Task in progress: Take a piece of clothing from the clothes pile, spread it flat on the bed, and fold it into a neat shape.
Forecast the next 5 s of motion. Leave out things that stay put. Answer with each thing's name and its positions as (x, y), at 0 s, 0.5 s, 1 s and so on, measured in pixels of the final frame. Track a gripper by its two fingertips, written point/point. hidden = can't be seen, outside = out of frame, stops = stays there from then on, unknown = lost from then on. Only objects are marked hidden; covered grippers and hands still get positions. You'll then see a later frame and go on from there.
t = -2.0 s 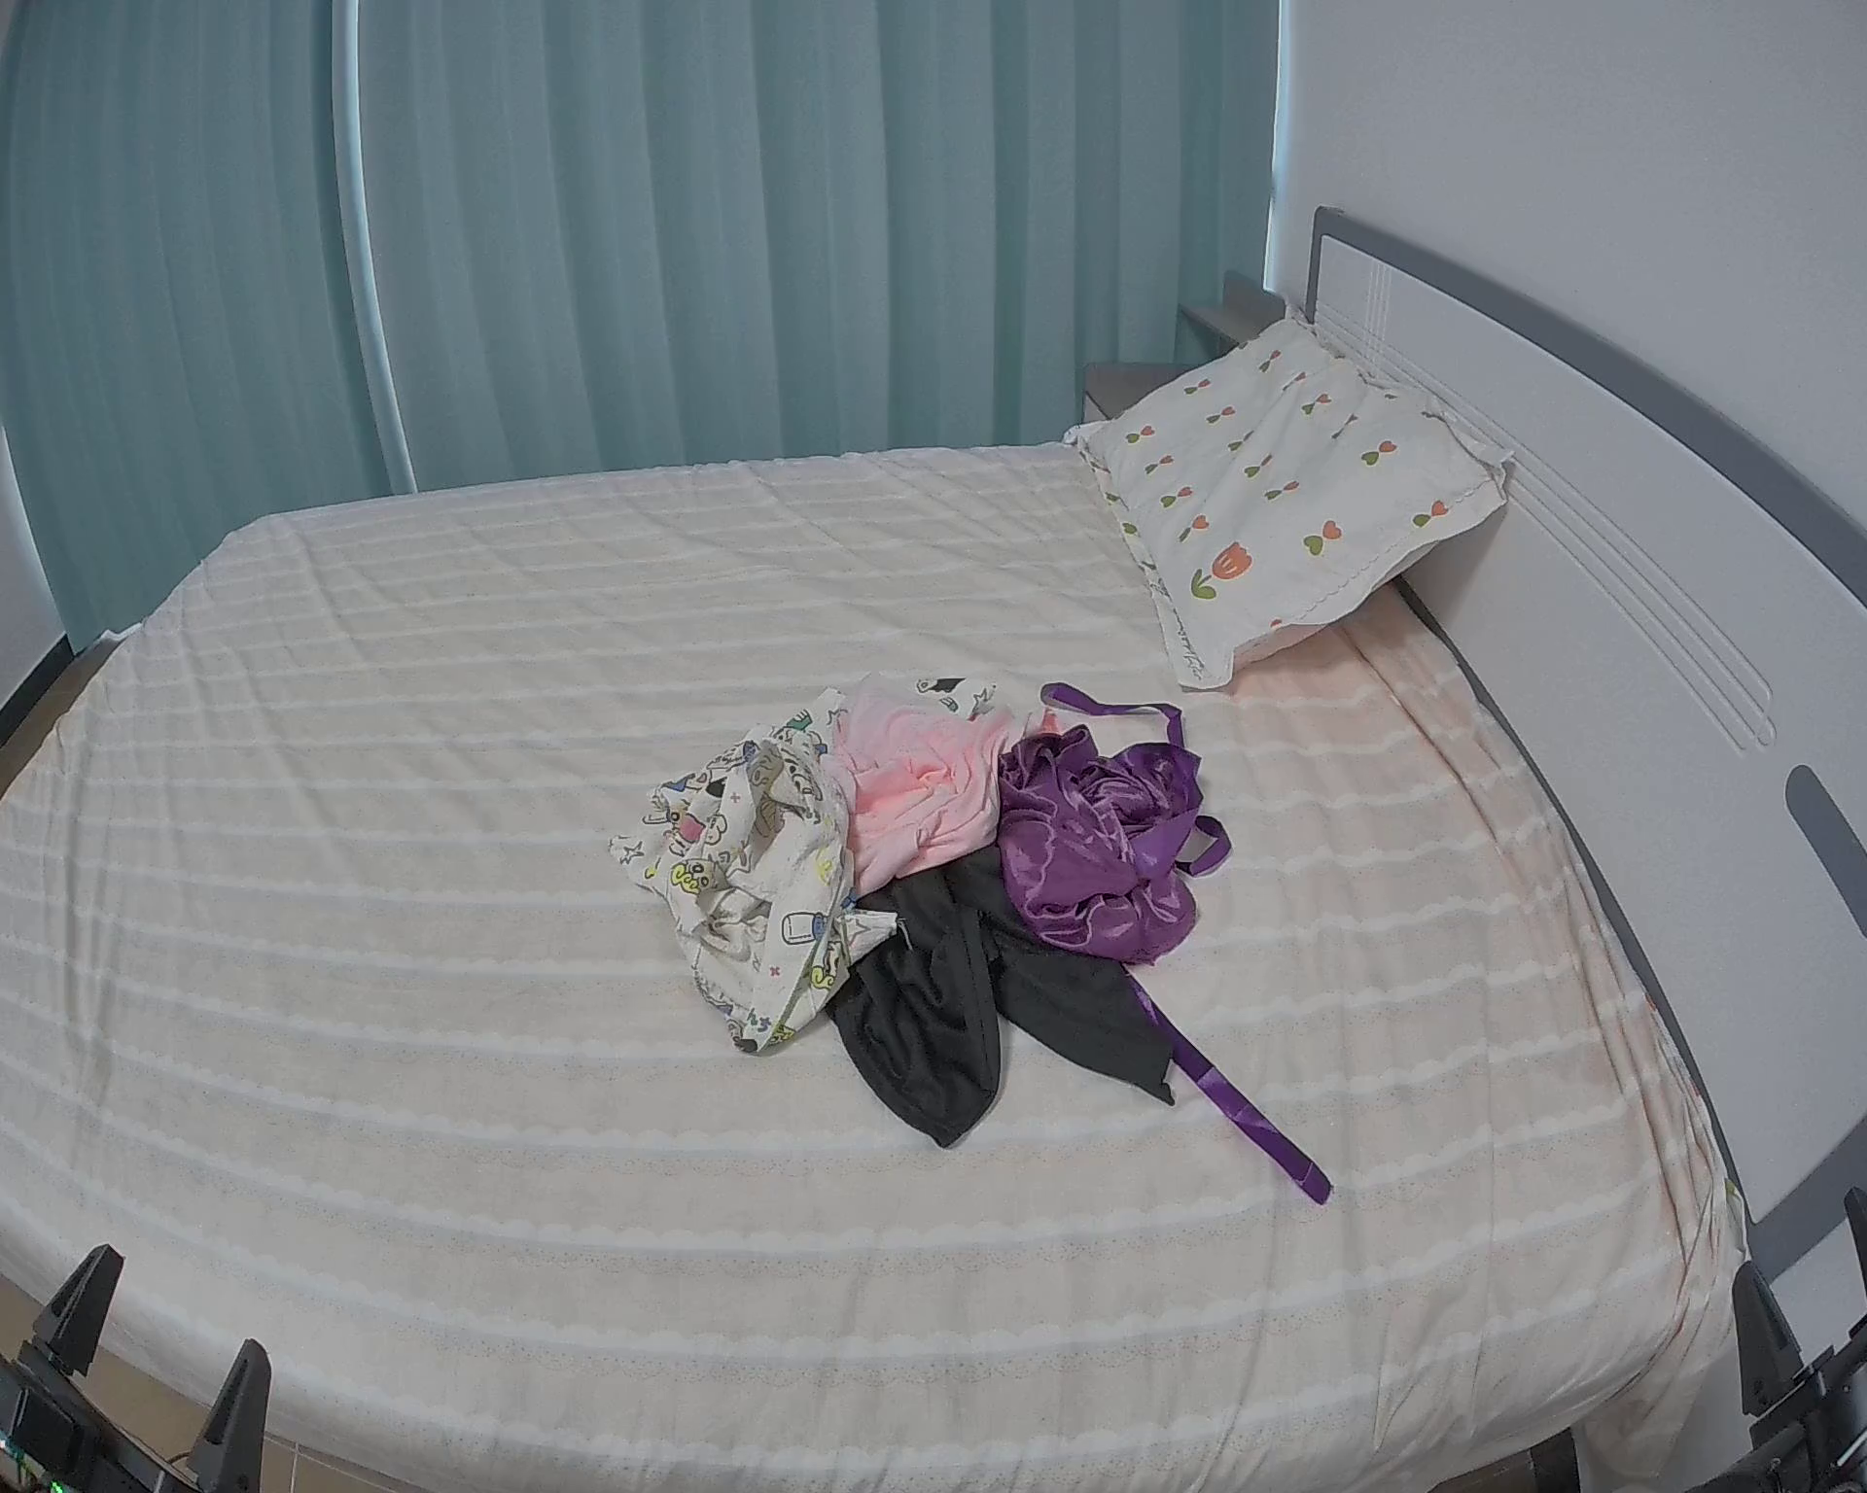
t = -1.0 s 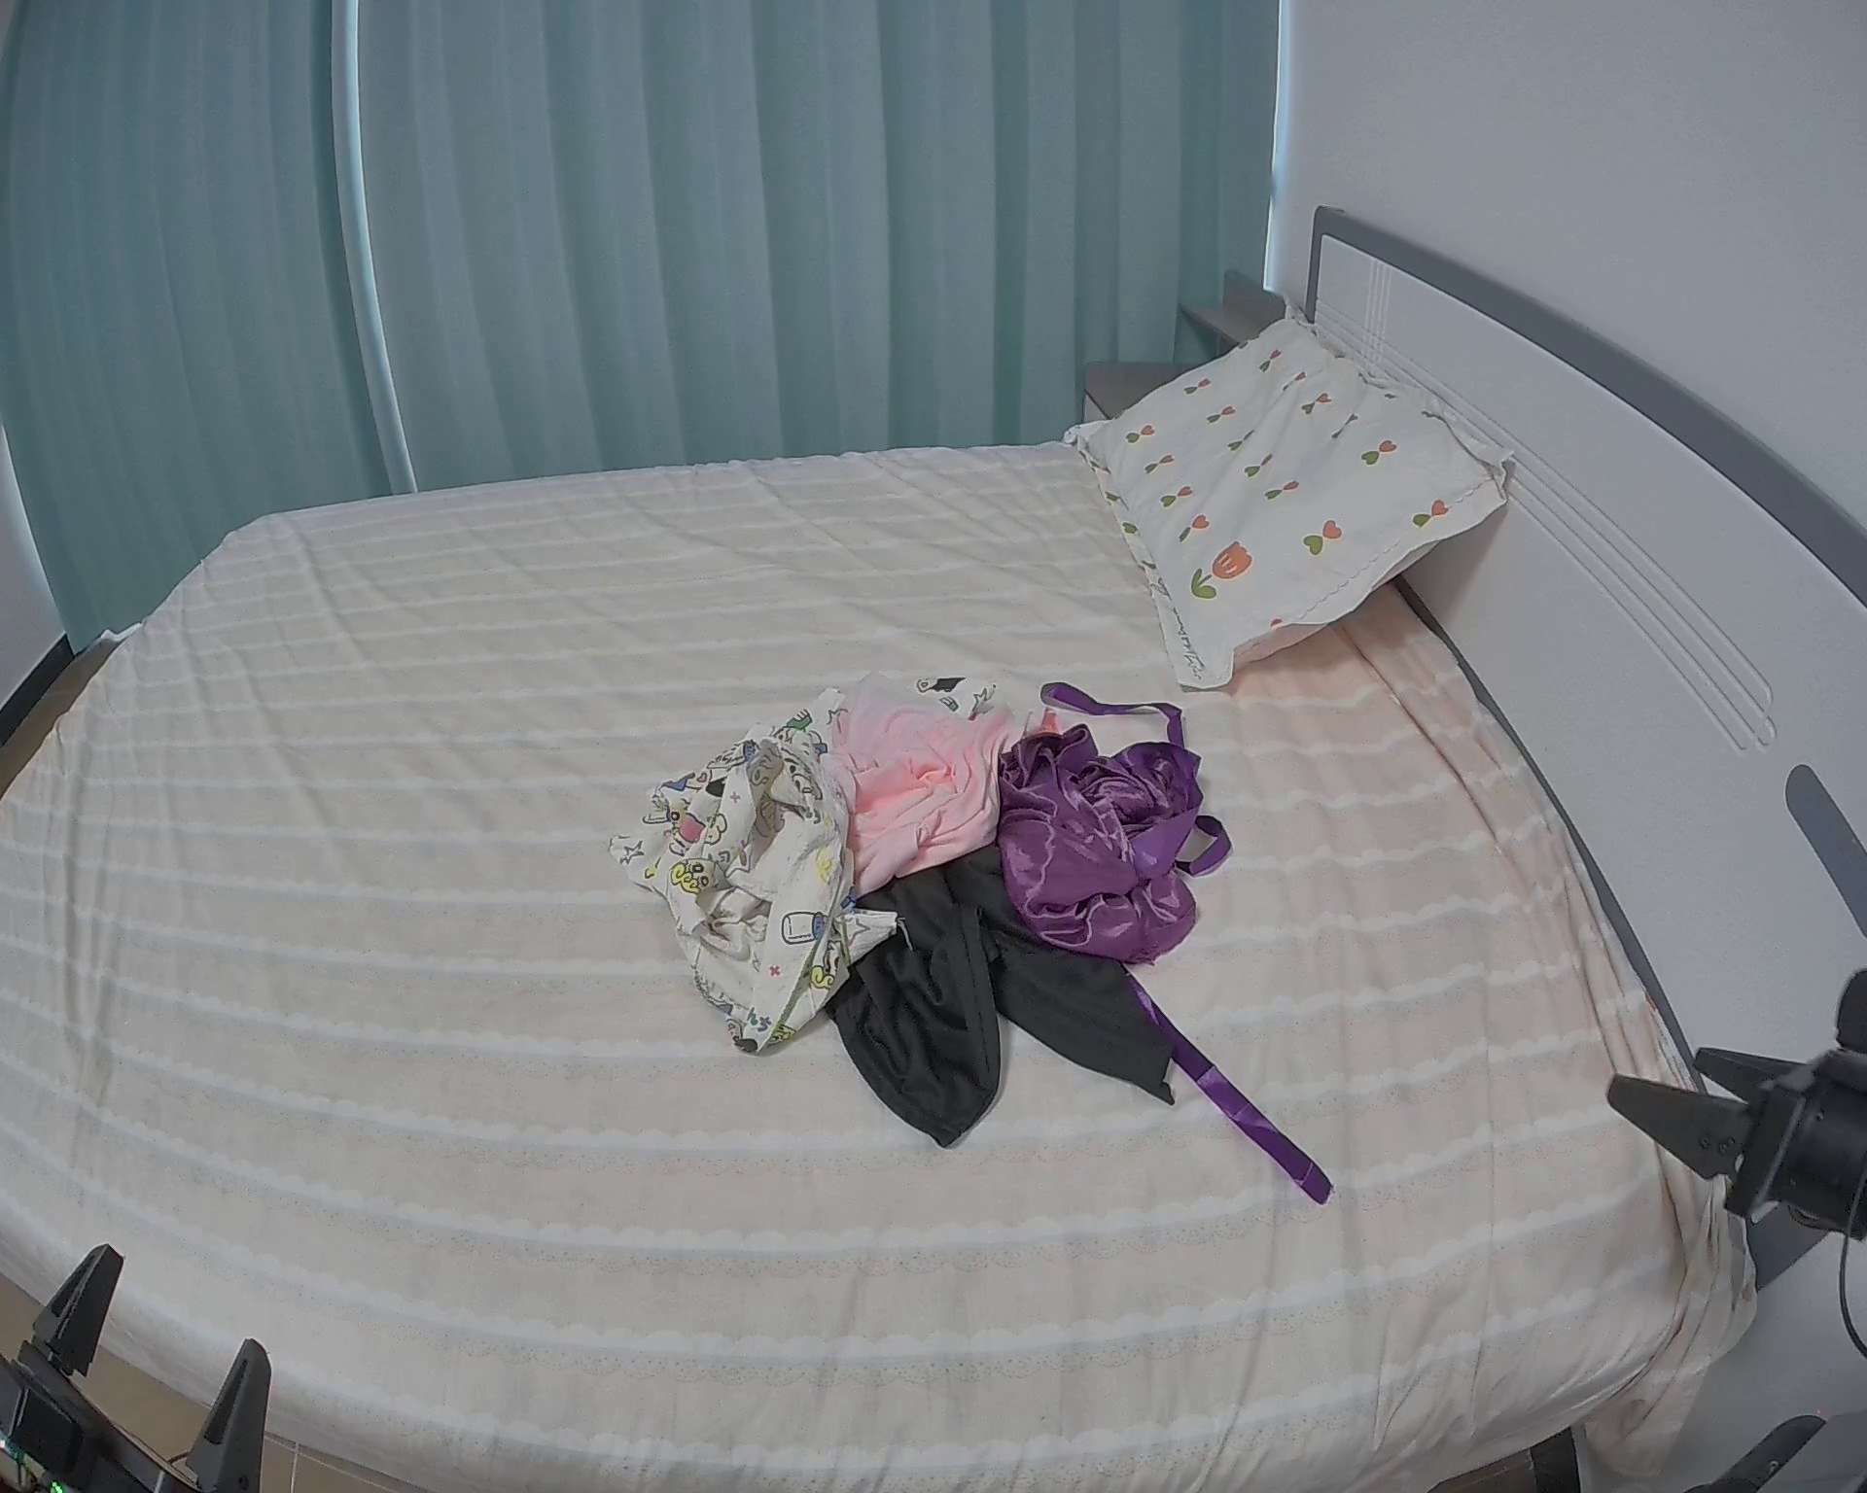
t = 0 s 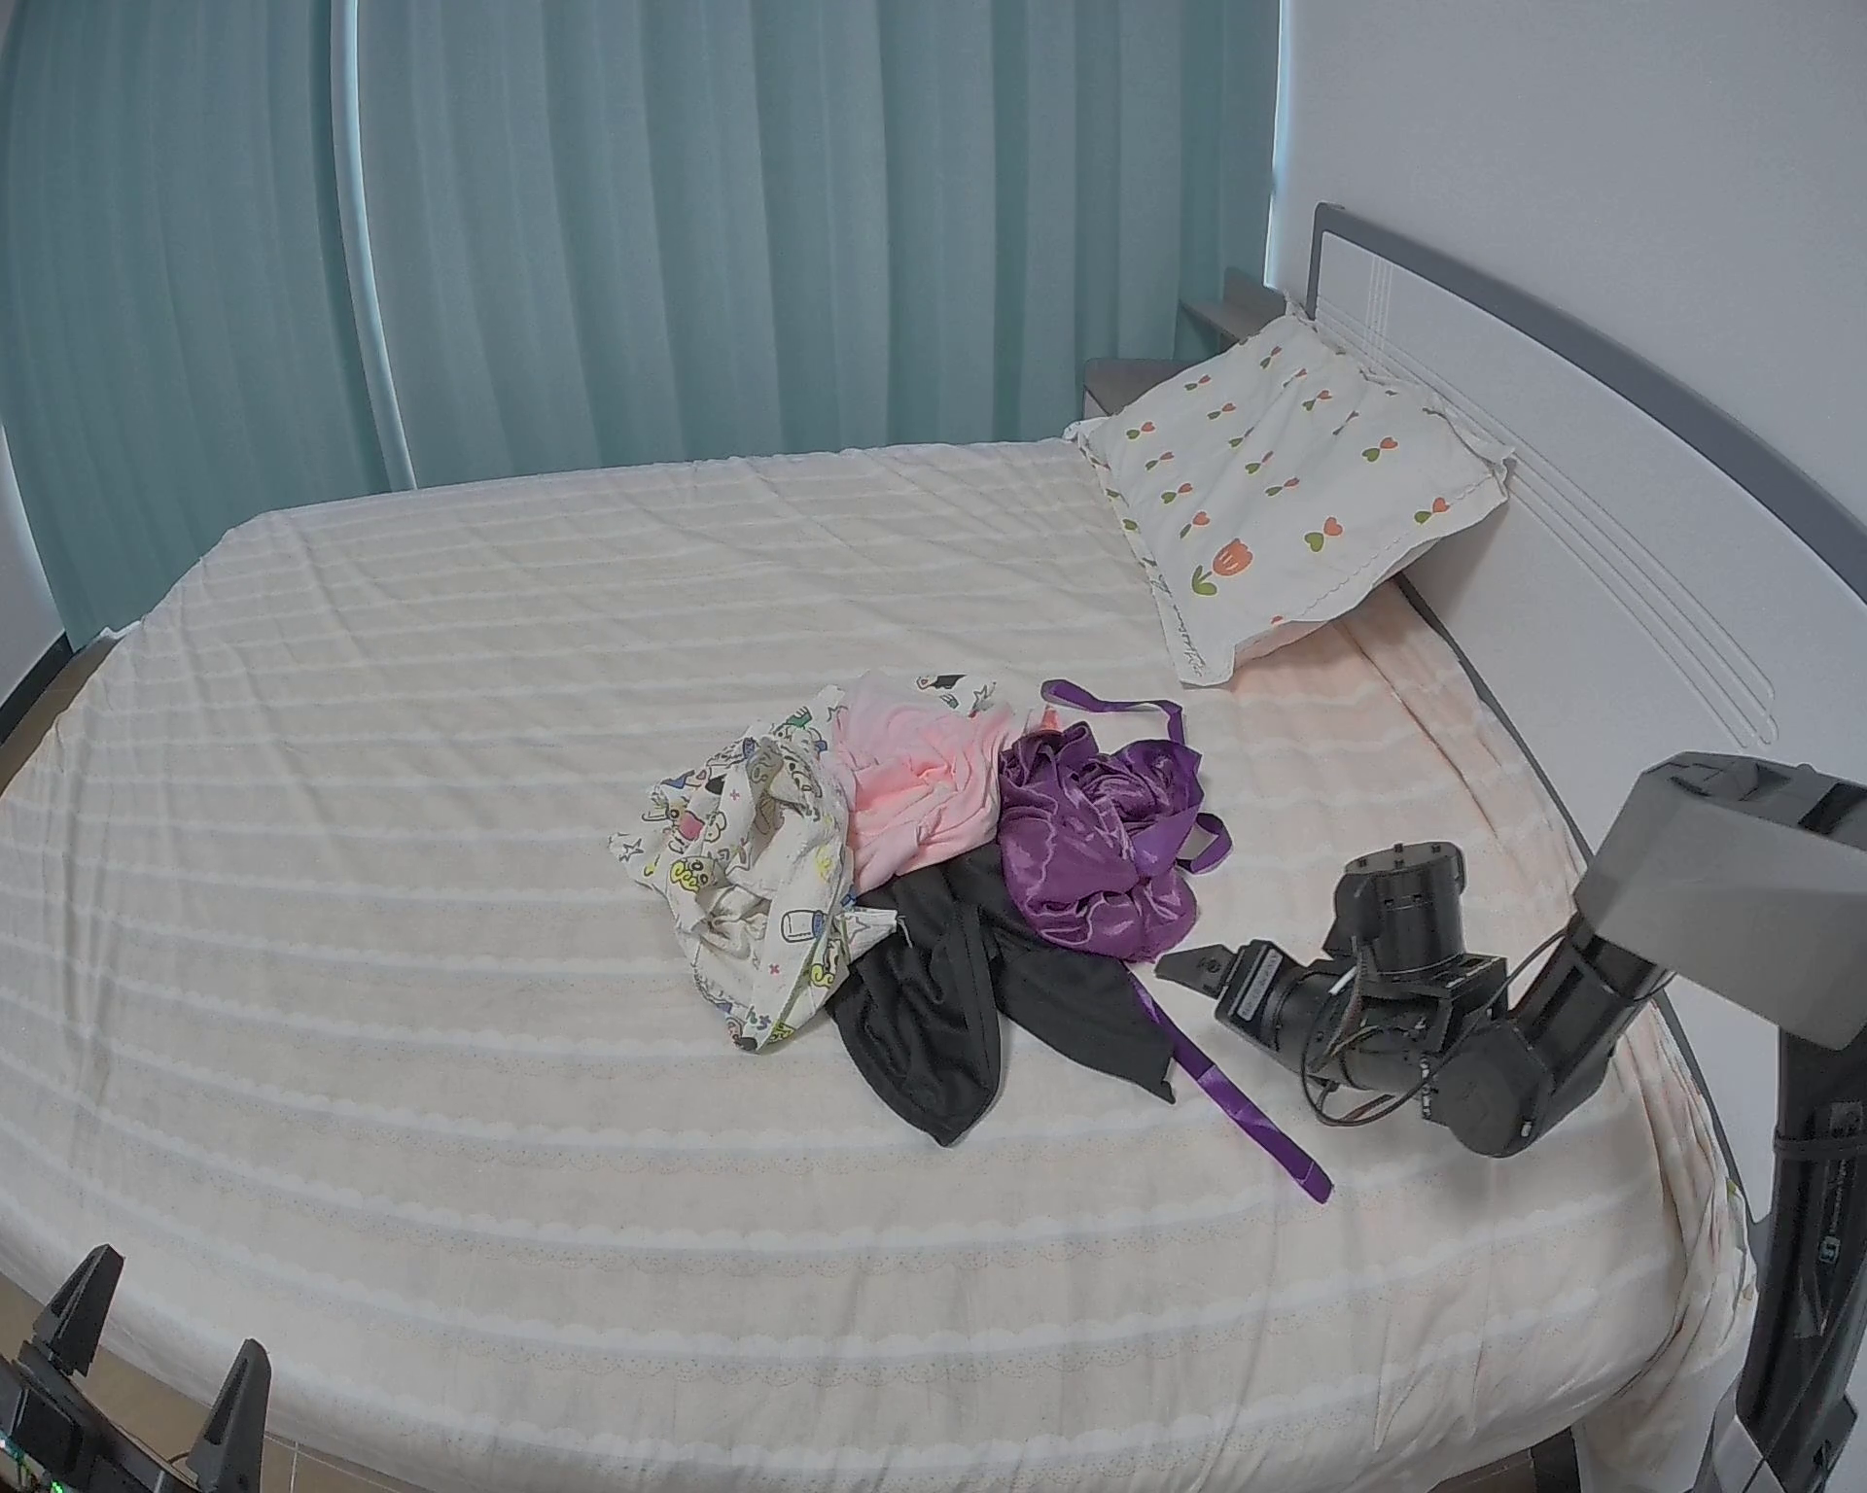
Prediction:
black T-shirt: (980, 986) (980, 986) (981, 986) (988, 987) (1009, 994) (1009, 996) (1013, 1002) (1021, 1015) (1026, 1024) stops
robot's left gripper: (113, 1252)/(251, 1341) (113, 1252)/(251, 1341) (113, 1252)/(251, 1341) (112, 1251)/(251, 1341) (67, 1212)/(188, 1297) (214, 1195)/(332, 1282) (465, 1170)/(596, 1200) (729, 1145)/(867, 1120) (851, 1101)/(978, 1070) (885, 1093)/(1010, 1067) (928, 1092)/(943, 1090)
robot's right gripper: (1168, 963)/(1259, 1028) (1083, 997)/(1178, 1052) (1074, 1012)/(1132, 1040) (1126, 1043)/(1132, 1046) (1166, 1042)/(1171, 1045) (1152, 1039)/(1157, 1042) (1152, 1046)/(1158, 1049) (1162, 1070)/(1167, 1073) (1160, 1102)/(1165, 1104) stops

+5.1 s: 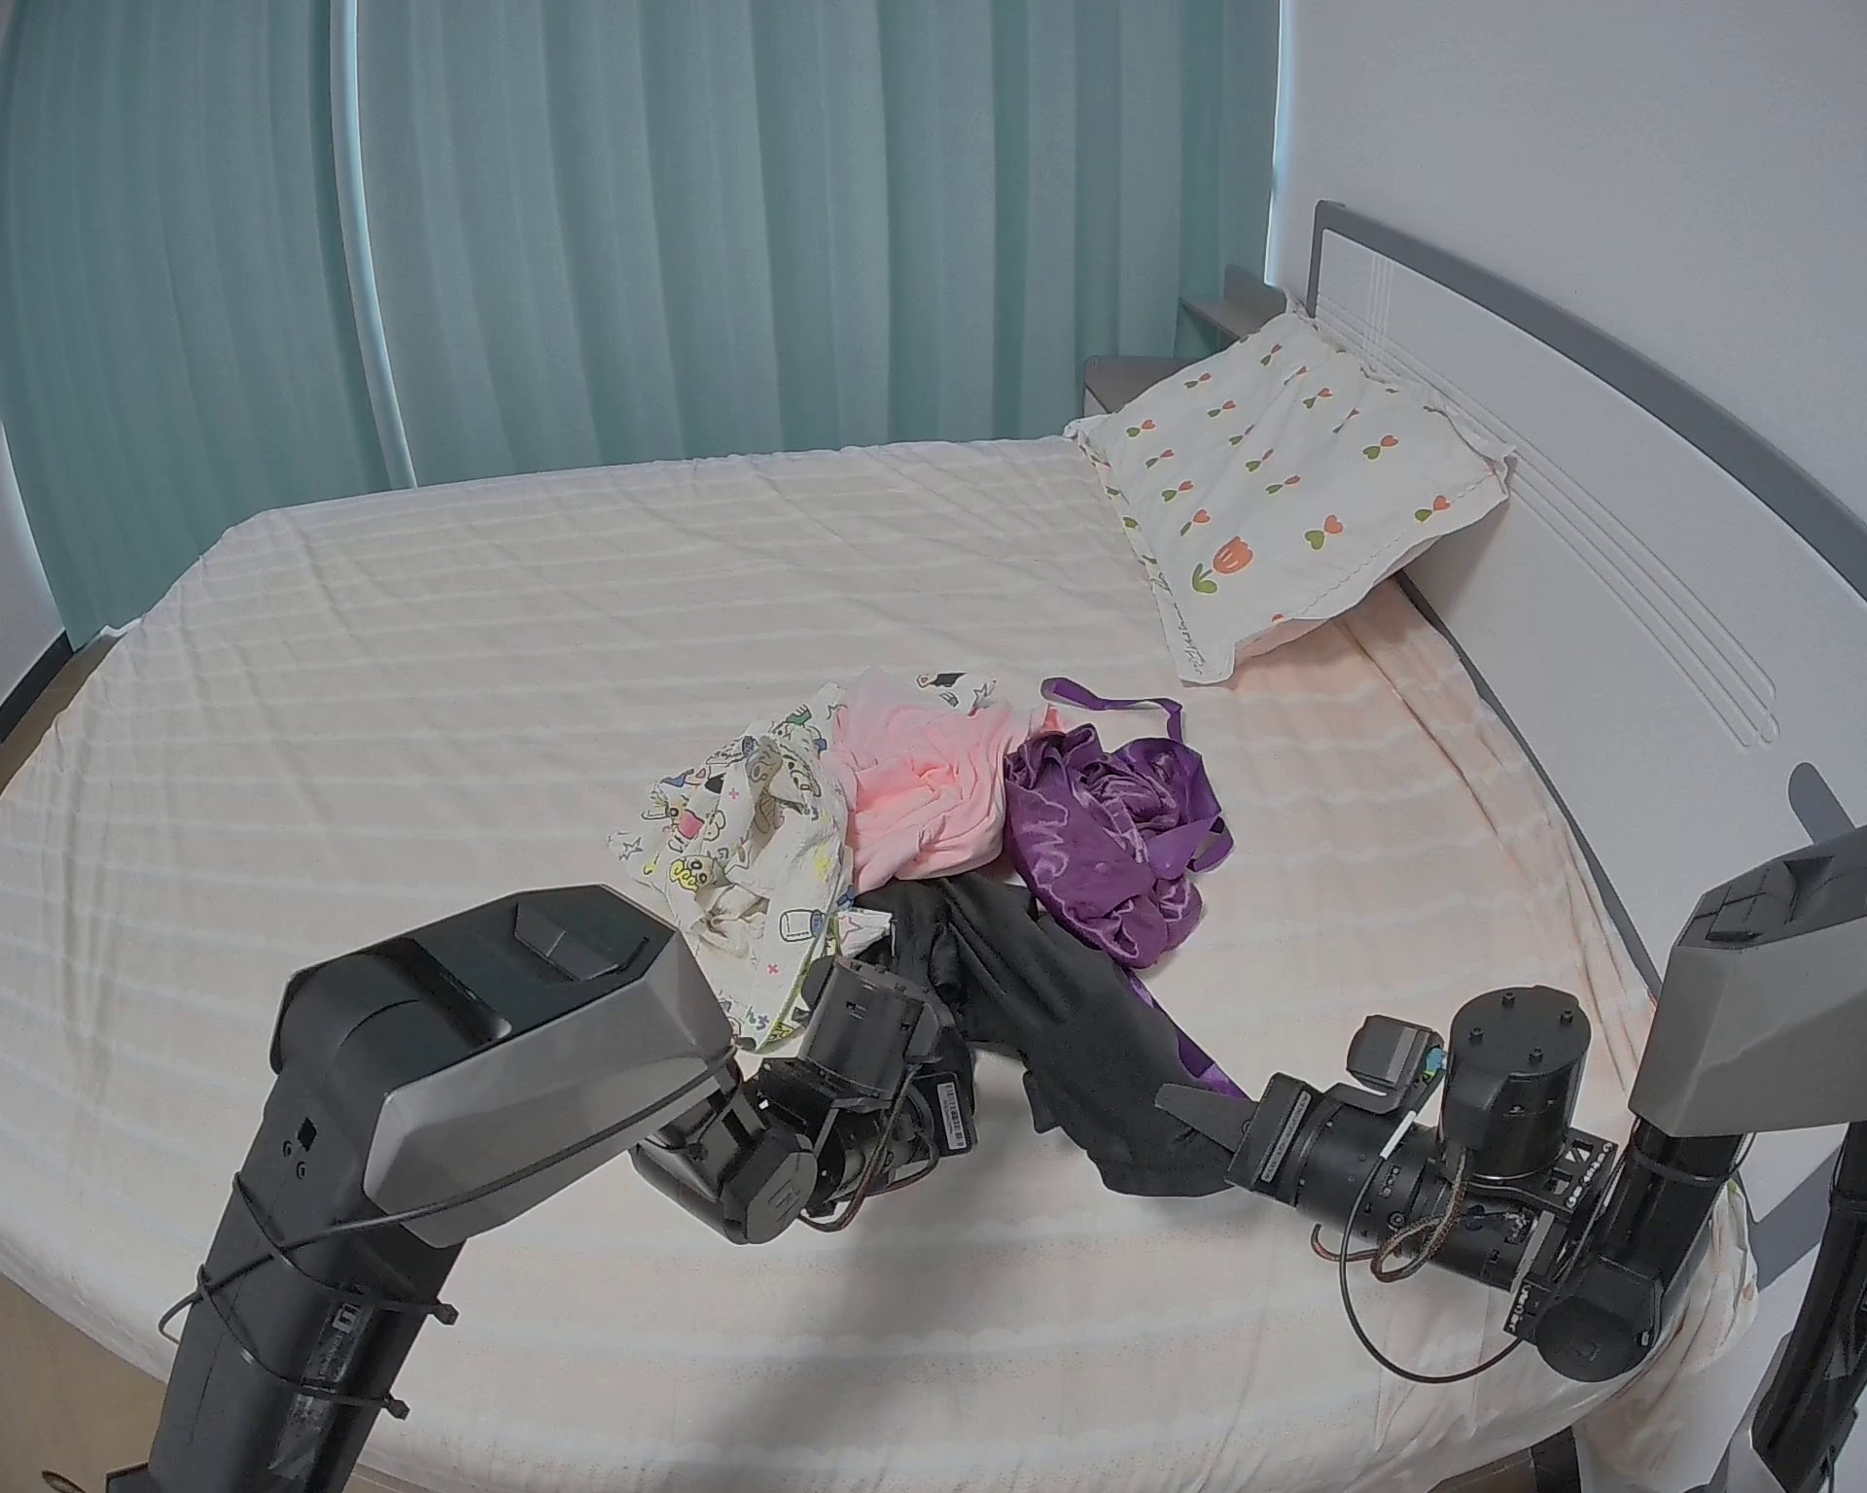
black T-shirt: (1030, 1029) (1052, 1015) (1037, 991) (1025, 998) (1016, 1014) (1006, 1029) (1002, 1029) (997, 1029) (998, 1031) (1004, 1039) (1017, 1053)
robot's left gripper: (921, 1105)/(929, 1104) (893, 1024)/(901, 1022) (803, 754)/(811, 749) (714, 837)/(722, 831) (651, 939)/(659, 934) (631, 923)/(639, 918) (616, 902)/(623, 897) (565, 861)/(572, 855) (532, 833)/(538, 827) (539, 843)/(545, 837) (539, 856)/(545, 850)
robot's right gripper: (1167, 1091)/(1172, 1094) (1176, 1040)/(1180, 1043) (1295, 711)/(1297, 716) (1314, 785)/(1316, 789) (1309, 848)/(1312, 852) (1317, 843)/(1320, 848) (1334, 821)/(1336, 825) (1350, 774)/(1352, 779) (1353, 734)/(1354, 739) (1337, 725)/(1339, 730) (1362, 746)/(1363, 751)

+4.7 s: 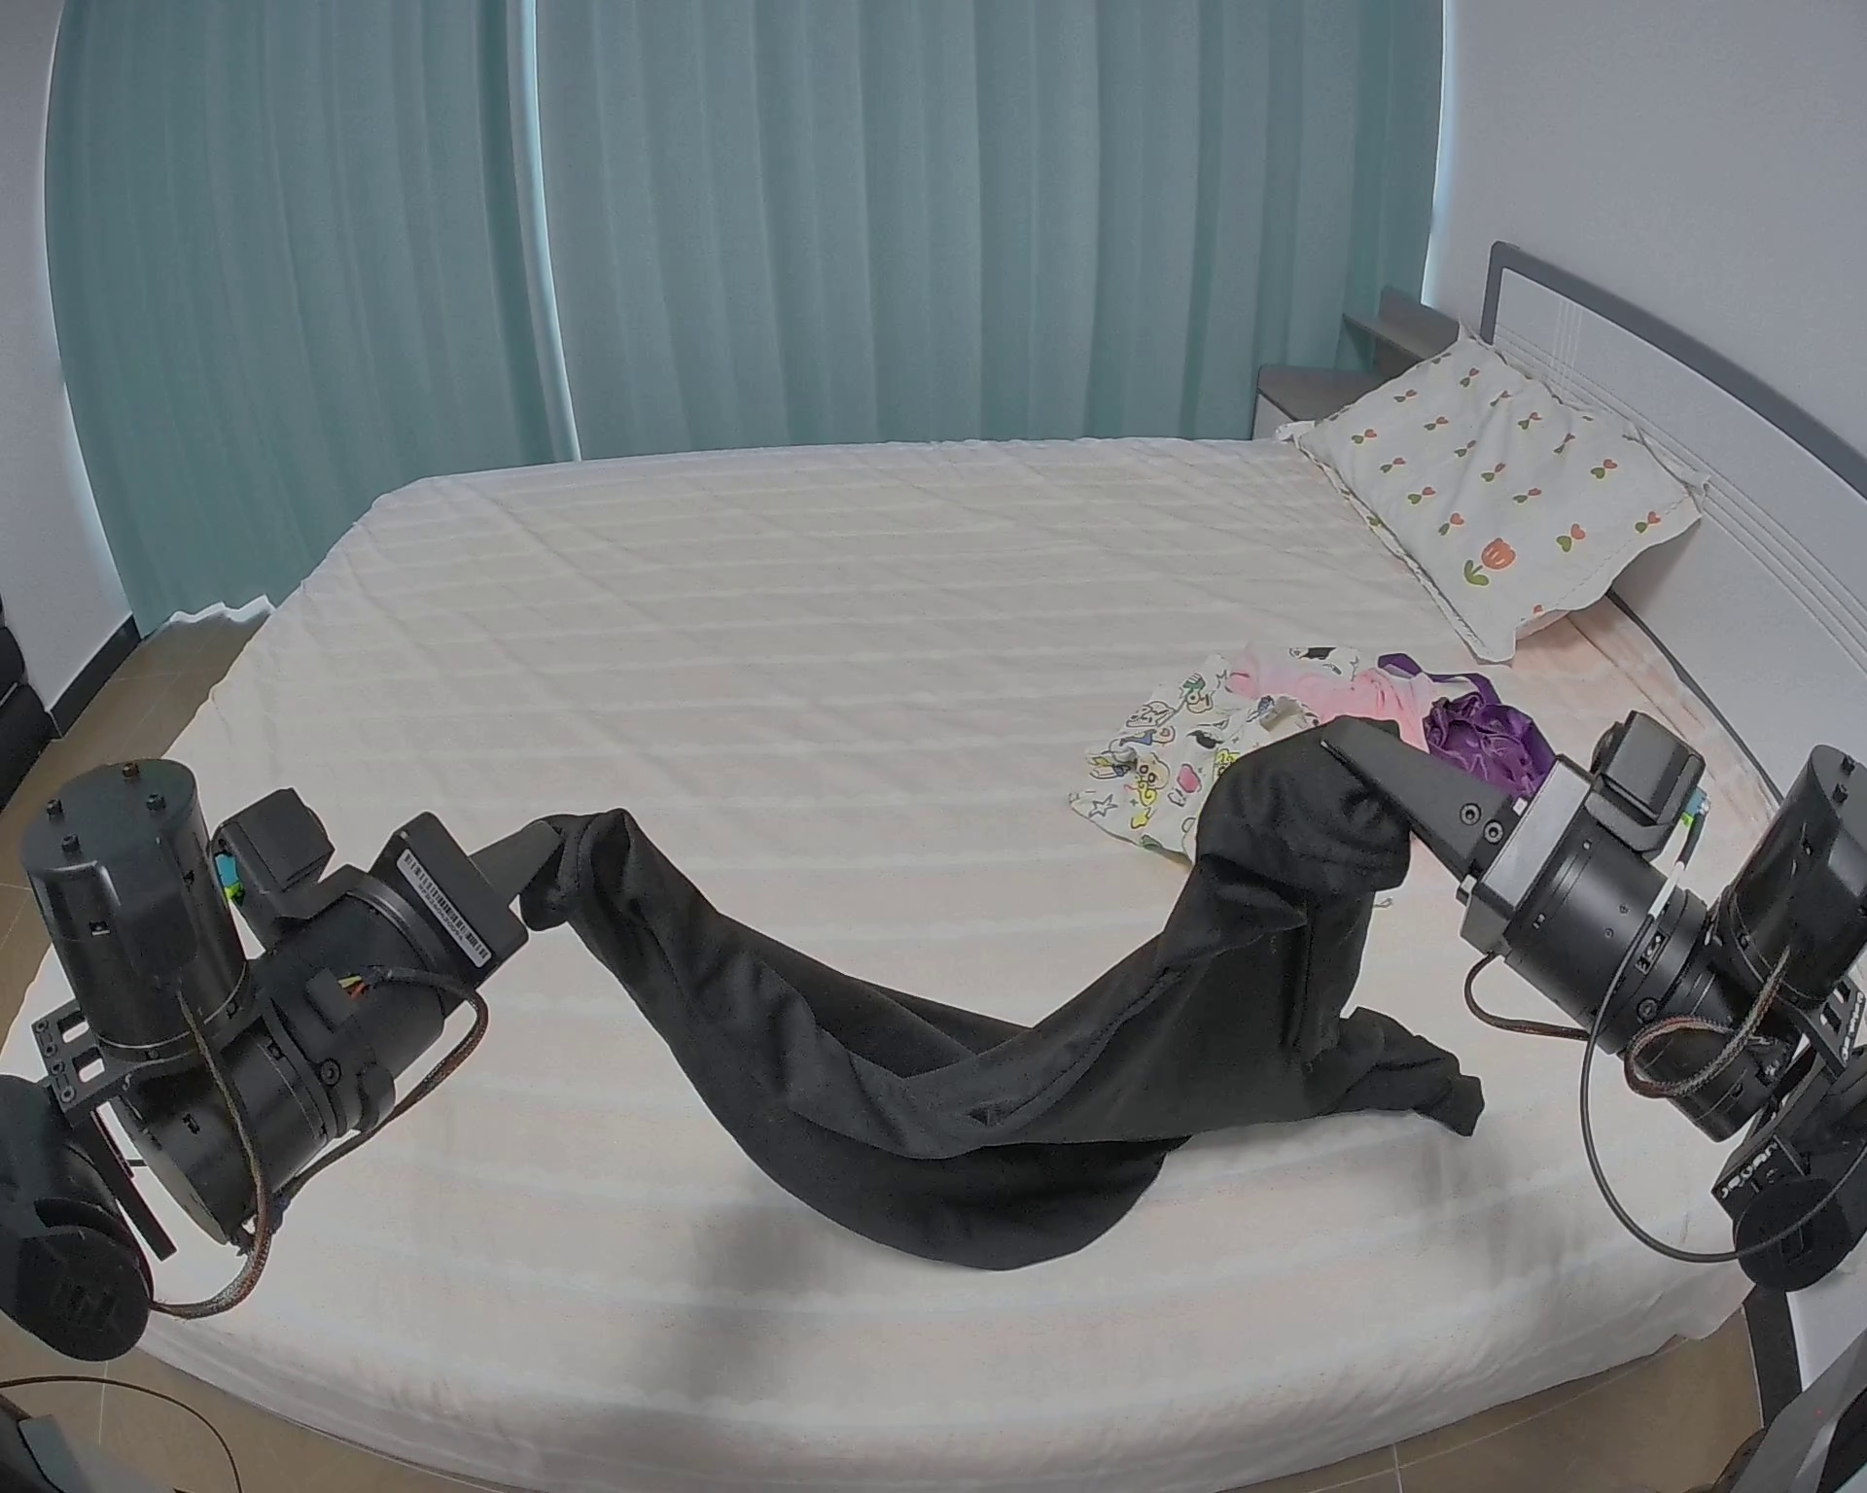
black T-shirt: (1006, 1044) (1024, 1059) (1012, 1061) (1050, 1032) (1018, 994) (986, 956) (981, 1030) (976, 1104) (971, 1166) stops
robot's left gripper: (540, 844)/(547, 838) (539, 866)/(545, 860) (549, 912)/(555, 906) (471, 837)/(476, 830) (392, 661)/(396, 651) (529, 674)/(534, 666) (596, 688)/(601, 681) (605, 758)/(610, 752) (560, 821)/(641, 721) (528, 895)/(616, 806) (511, 1041)/(589, 941)
robot's right gripper: (1340, 727)/(1342, 733) (1382, 773)/(1384, 778) (1432, 843)/(1433, 847) (1594, 778)/(1589, 782) (1654, 352)/(1650, 363) (1412, 469)/(1412, 478) (1343, 550)/(1345, 557) (1299, 605)/(1301, 613) (1256, 622)/(1303, 723) (1272, 799)/(1340, 880) (1273, 1018)/(1359, 1074)

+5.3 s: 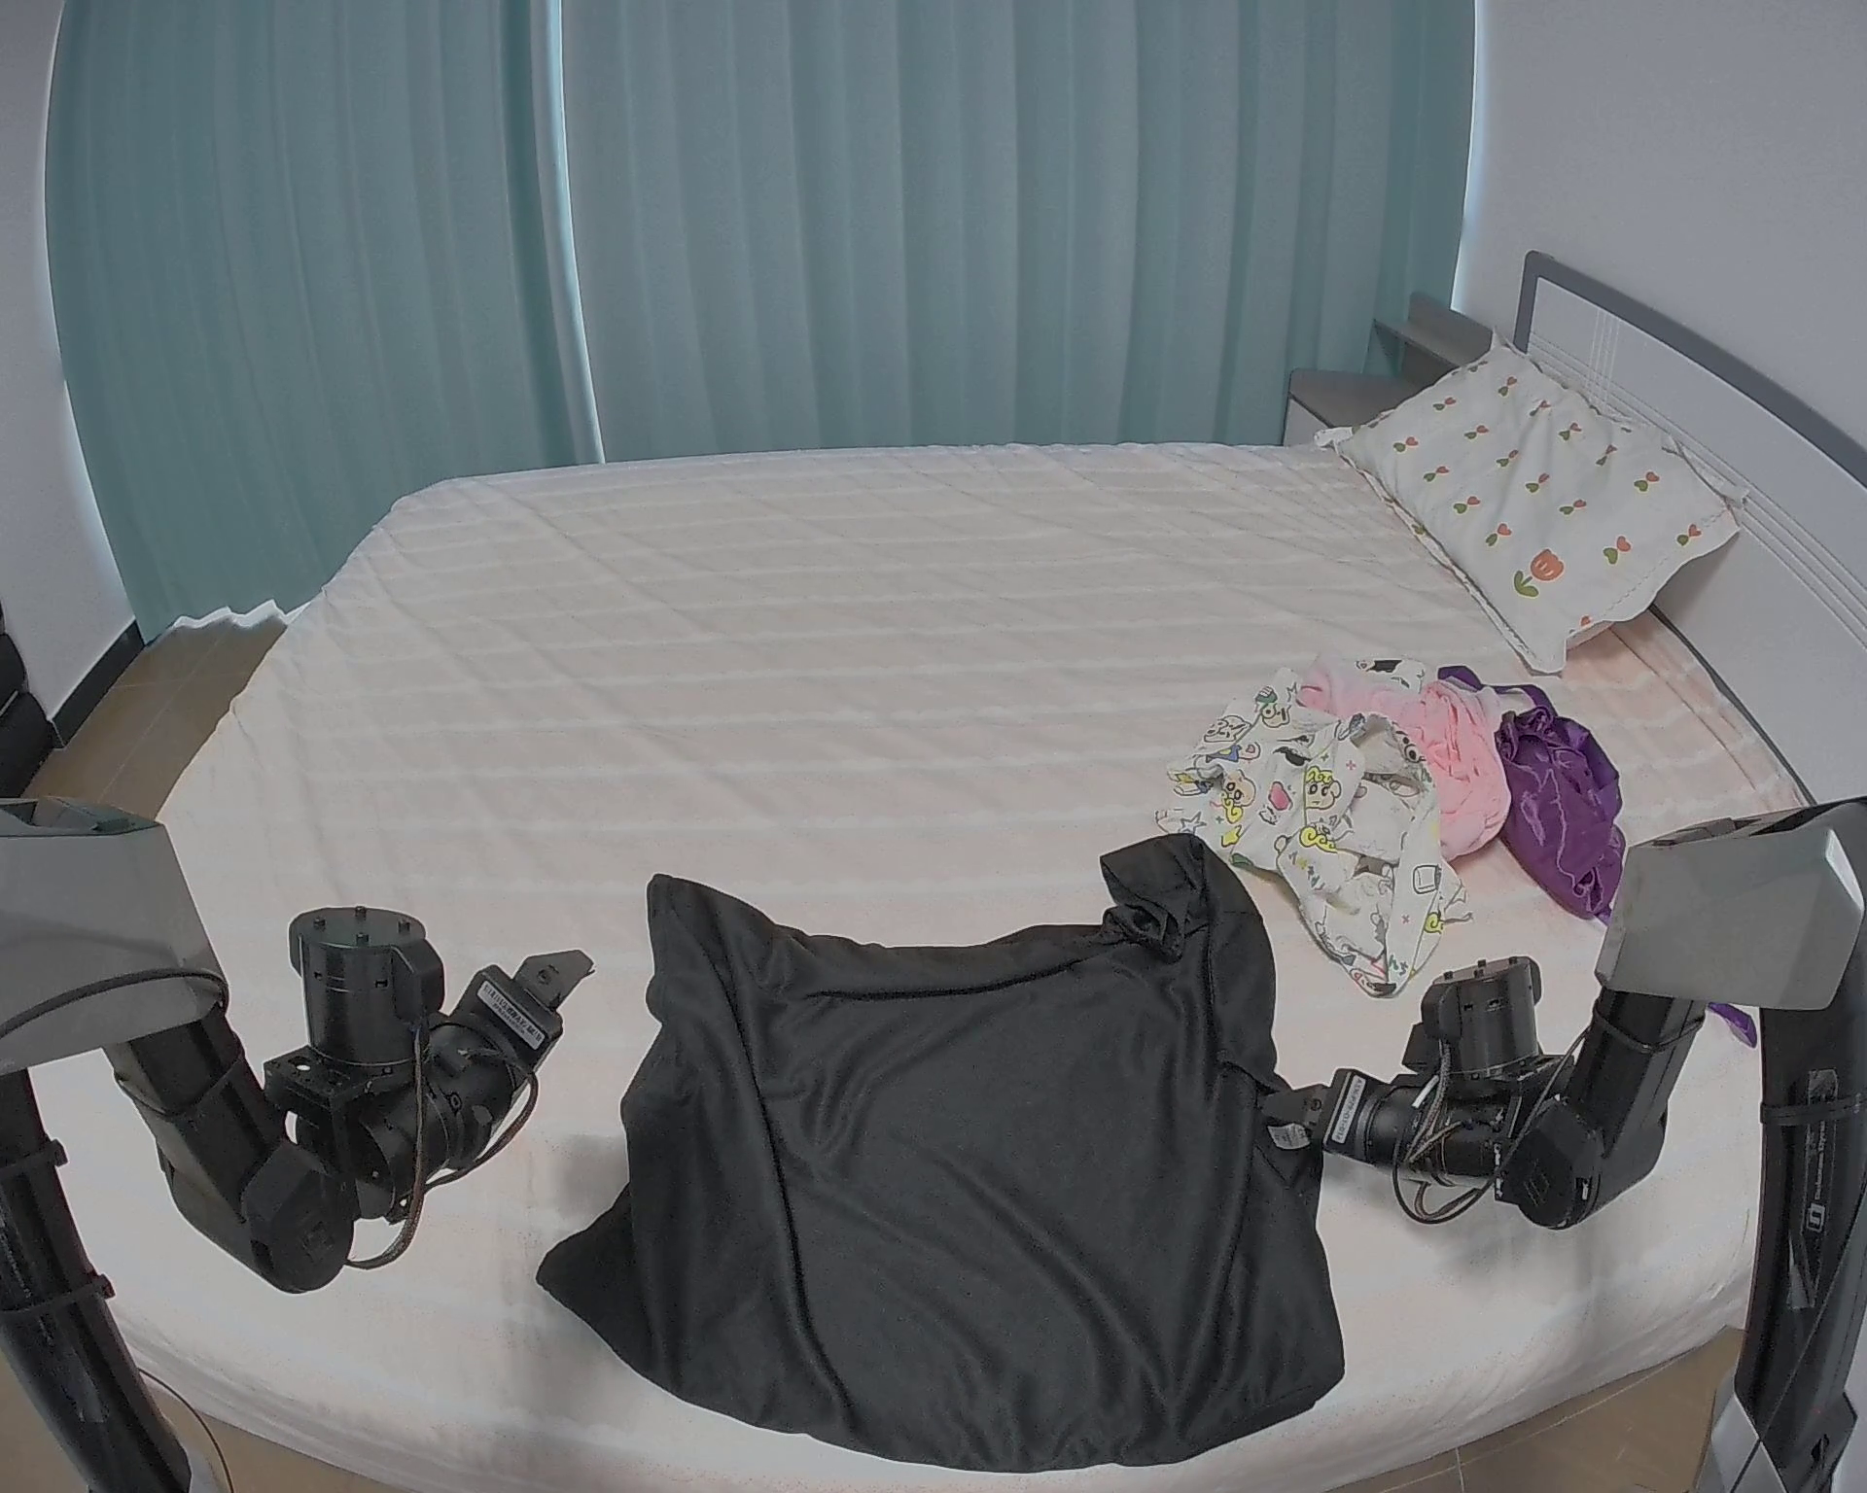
black T-shirt: (971, 1172) (980, 1160) (989, 1147) (998, 1134) (998, 1134) (998, 1134) (991, 1137) (962, 1148) (945, 1158) stops
robot's left gripper: (511, 1069)/(583, 964) (514, 1115)/(584, 1011) (522, 1138)/(592, 1039) (521, 1198)/(607, 1116) (546, 1282)/(654, 1228) (537, 1311)/(655, 1269) (576, 1312)/(585, 1309) (507, 1388)/(515, 1387) (458, 1382)/(558, 1369) (458, 1207)/(572, 1152) (534, 998)/(636, 925)
robot's right gripper: (1271, 1100)/(1347, 1132) (1353, 1088)/(1358, 1090) (1416, 961)/(1421, 964) (1381, 972)/(1455, 1028) (1412, 1020)/(1480, 1084) (1411, 1026)/(1480, 1090) (1383, 1058)/(1456, 1116) (1361, 1110)/(1441, 1158) (1351, 1128)/(1431, 1173) stops

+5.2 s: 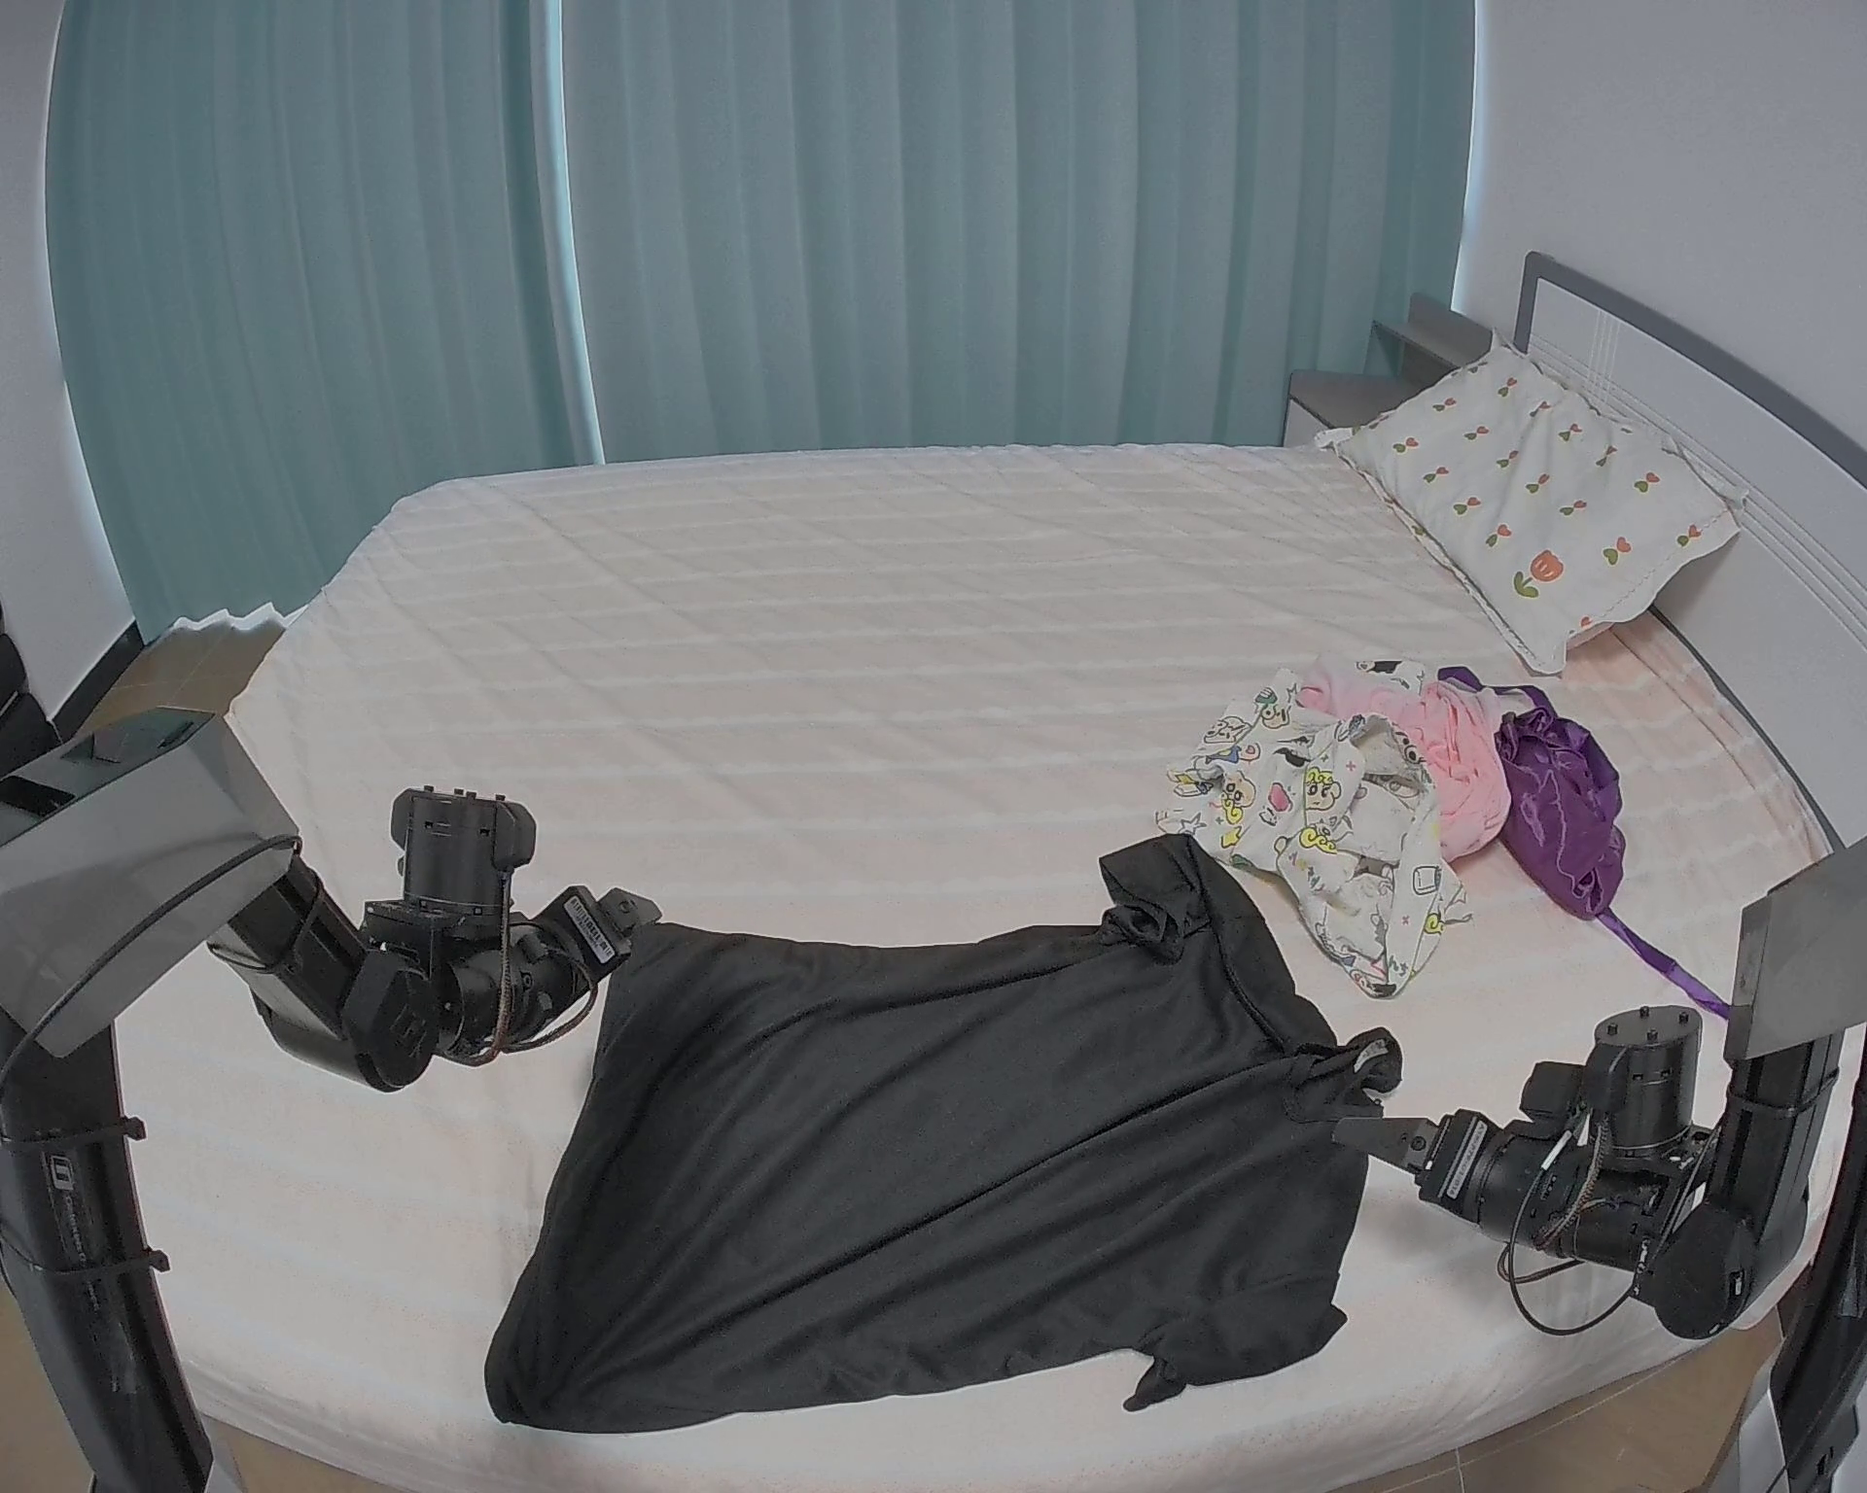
black T-shirt: (945, 1158) (943, 1202) (942, 1215) (942, 1216) (931, 1210) stops
robot's left gripper: (558, 996)/(653, 917) (579, 982)/(669, 900) (600, 981)/(688, 907) (592, 995)/(684, 931) (578, 951)/(584, 947) (496, 933)/(501, 928) (502, 956)/(506, 951) (501, 956)/(507, 951) (498, 954)/(503, 949) (502, 956)/(507, 951) (499, 973)/(505, 968)
robot's right gripper: (1343, 1126)/(1420, 1173) (1336, 1130)/(1414, 1178) (1334, 1138)/(1412, 1184) (1333, 1143)/(1412, 1189) (1327, 1121)/(1405, 1168) (1275, 980)/(1357, 1036) (1178, 965)/(1285, 986) (1168, 975)/(1278, 982) (1278, 918)/(1382, 938) (1182, 887)/(1277, 947) (1040, 940)/(1139, 1005)

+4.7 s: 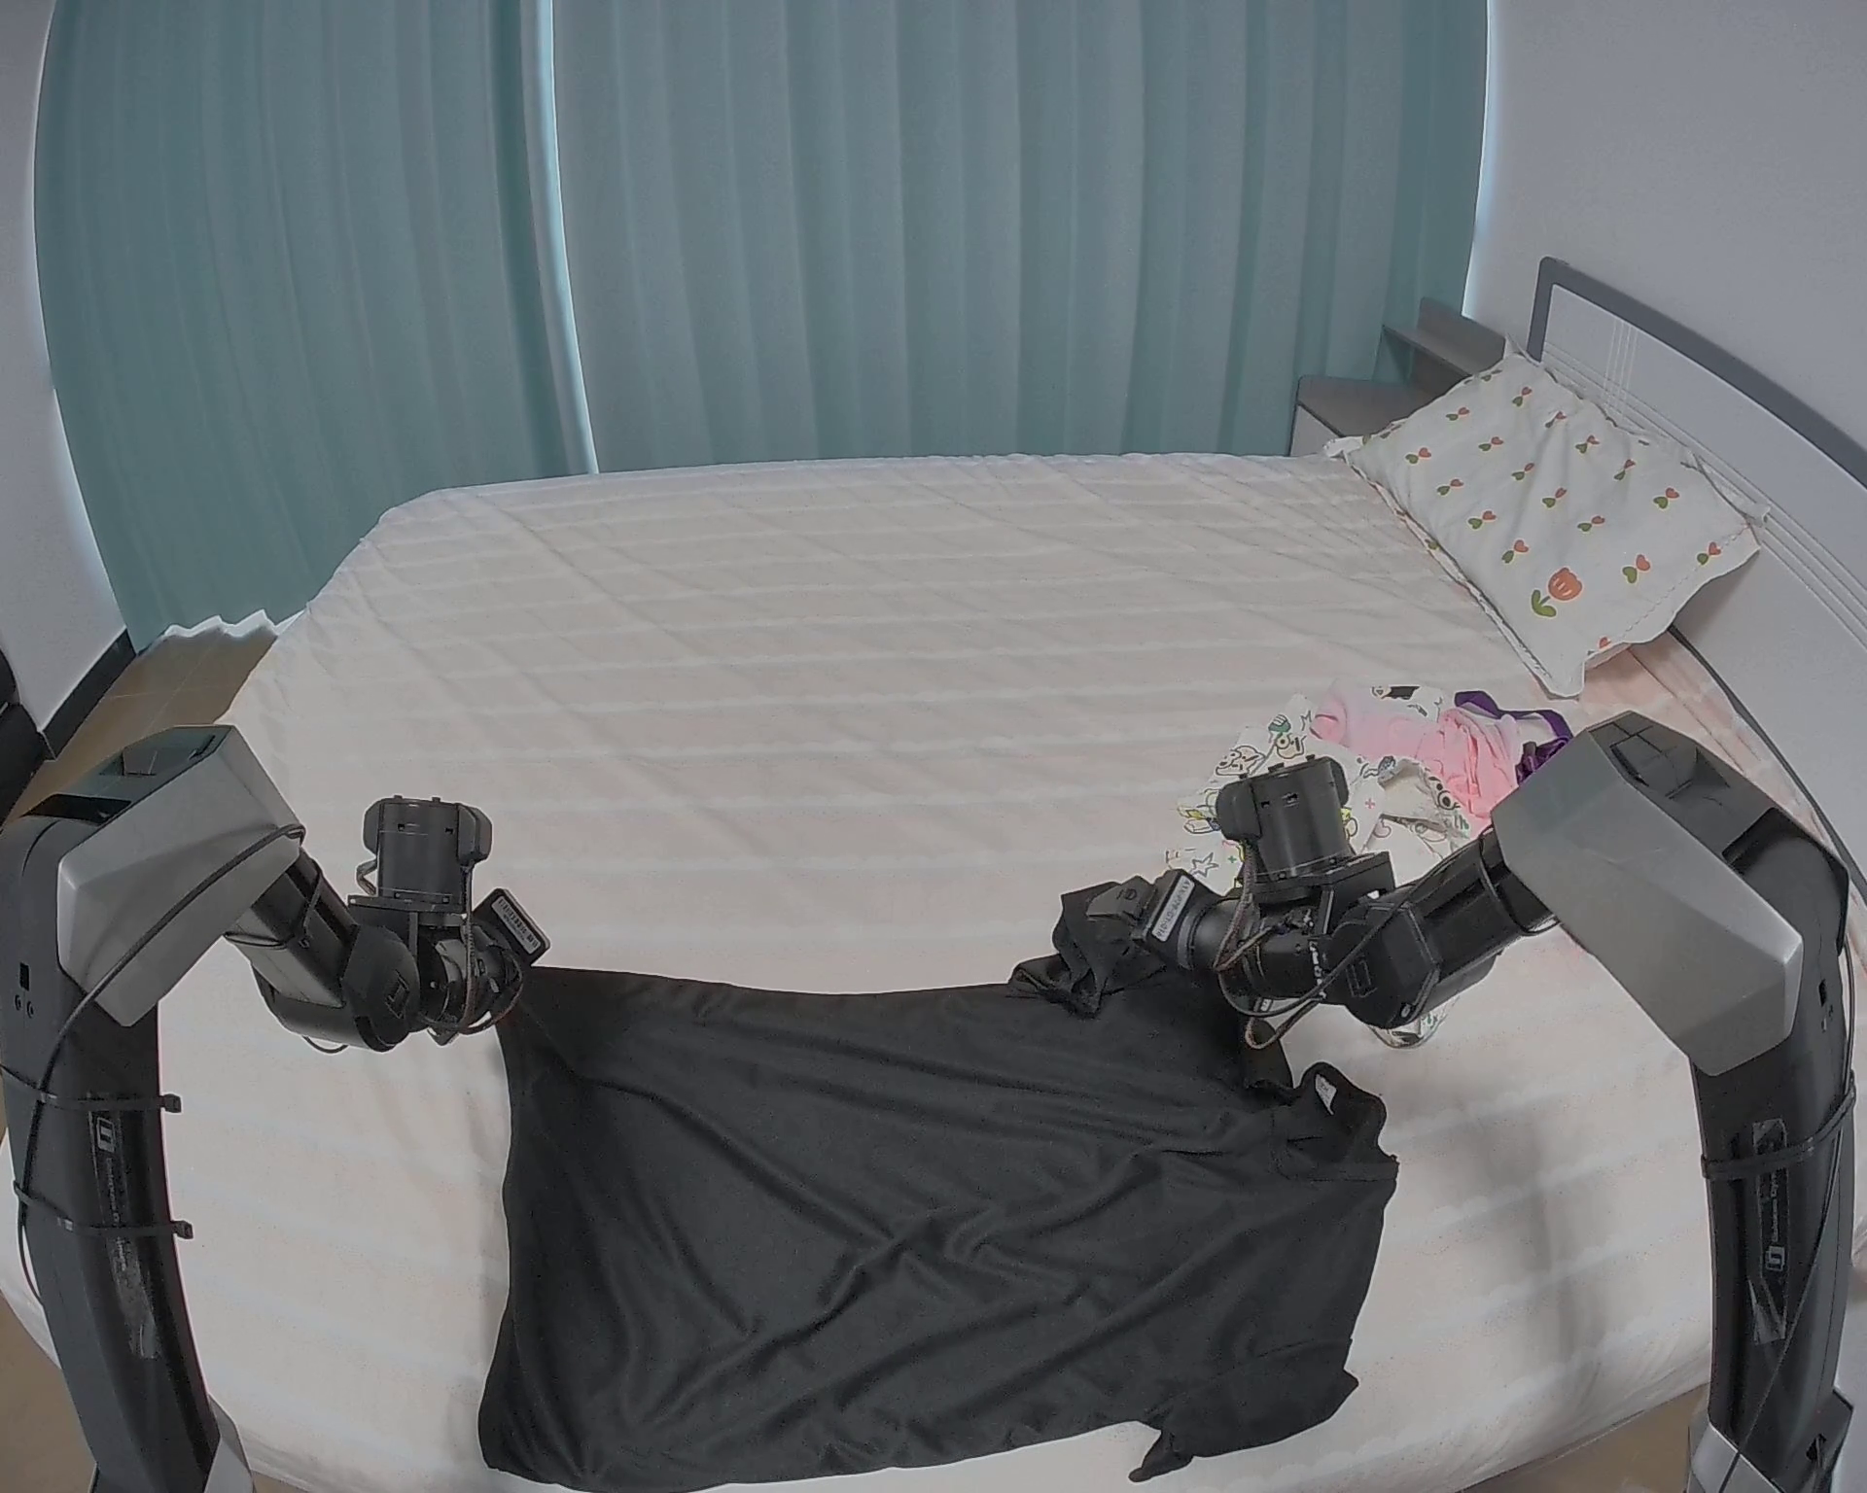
black T-shirt: (919, 1204) (919, 1204) (922, 1201) (922, 1201) (917, 1188) (908, 1164) (903, 1150) (914, 1169) (922, 1173) (925, 1120) (927, 1066)
robot's left gripper: (501, 963)/(506, 958) (498, 975)/(503, 969) (494, 978)/(499, 973) (490, 976)/(495, 971) (486, 976)/(492, 971) (485, 967)/(490, 962) (450, 873)/(455, 868) (470, 899)/(492, 873) (440, 951)/(511, 867) (421, 1096)/(502, 1009) (442, 1245)/(533, 1173)
robot's right gripper: (1109, 905)/(1205, 974) (1018, 942)/(1116, 1007) (1026, 766)/(1090, 856) (1113, 810)/(1198, 870) (1165, 873)/(1256, 916) (1216, 915)/(1221, 918) (1289, 813)/(1293, 817) (1272, 847)/(1285, 858) (1254, 839)/(1330, 903) (1294, 935)/(1374, 1010) (1338, 1051)/(1415, 1130)

